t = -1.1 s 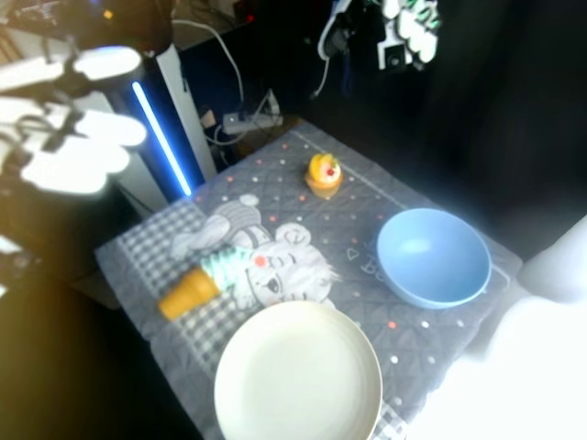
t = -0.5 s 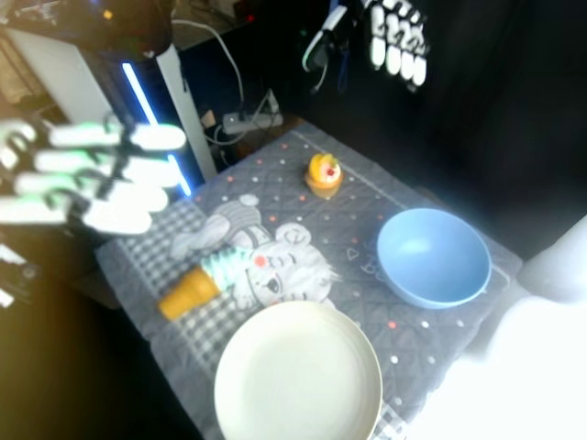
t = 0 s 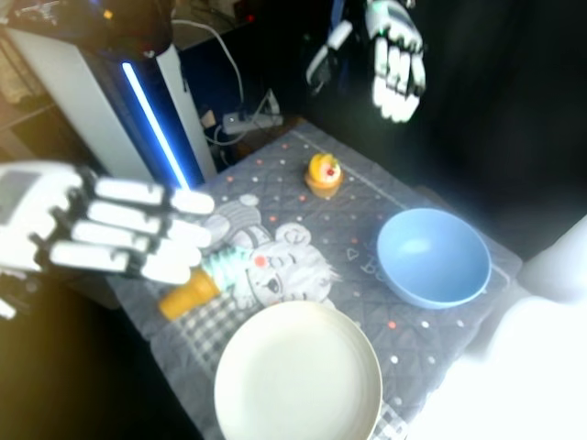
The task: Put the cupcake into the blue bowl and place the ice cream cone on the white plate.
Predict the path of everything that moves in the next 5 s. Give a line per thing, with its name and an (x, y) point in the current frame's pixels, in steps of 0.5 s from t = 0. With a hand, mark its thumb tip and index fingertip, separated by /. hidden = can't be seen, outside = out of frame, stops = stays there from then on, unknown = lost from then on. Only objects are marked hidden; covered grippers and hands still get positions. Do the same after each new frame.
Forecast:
yellow-topped cupcake: (324, 175) (324, 175) (324, 175) (324, 175) (324, 175) (324, 173) (326, 169) (329, 166) (361, 161) (393, 157) (425, 173)
mint ice cream cone: (205, 281) (205, 281) (205, 281) (205, 281) (205, 281) (206, 281) (207, 279) (207, 273) (229, 289) (252, 305) (277, 330)
left robot hand: (119, 203)/(213, 204) (143, 219)/(231, 235) (160, 230)/(241, 261) (168, 235)/(243, 269) (179, 239)/(248, 275) (193, 256)/(248, 283) (197, 271)/(236, 286) (197, 266)/(236, 282) (218, 281)/(262, 304) (239, 295)/(289, 327) (263, 317)/(316, 356)
right robot hand: (309, 84)/(379, 104) (296, 116)/(345, 169) (290, 132)/(329, 194) (289, 137)/(322, 199) (292, 145)/(321, 204) (305, 152)/(322, 199) (318, 153)/(320, 186) (321, 149)/(324, 184) (351, 145)/(360, 184) (381, 140)/(397, 184) (408, 160)/(434, 204)

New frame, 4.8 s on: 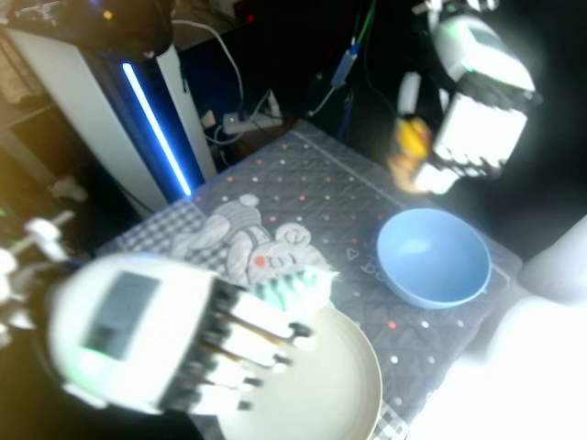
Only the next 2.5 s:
yellow-topped cupcake: (412, 155) (446, 201) (447, 214) (437, 223) (442, 264) (423, 267)
mint ice cream cone: (265, 314) (295, 354) (303, 358) (305, 358) (300, 382) (299, 389)
left robot hand: (251, 303)/(305, 340) (280, 338)/(332, 381) (287, 341)/(339, 384) (290, 341)/(342, 383) (291, 322)/(377, 389) (290, 315)/(388, 390)
right robot hand: (399, 137)/(419, 184) (422, 195)/(456, 234) (423, 210)/(454, 245) (415, 219)/(444, 252) (407, 225)/(461, 277) (405, 226)/(464, 284)

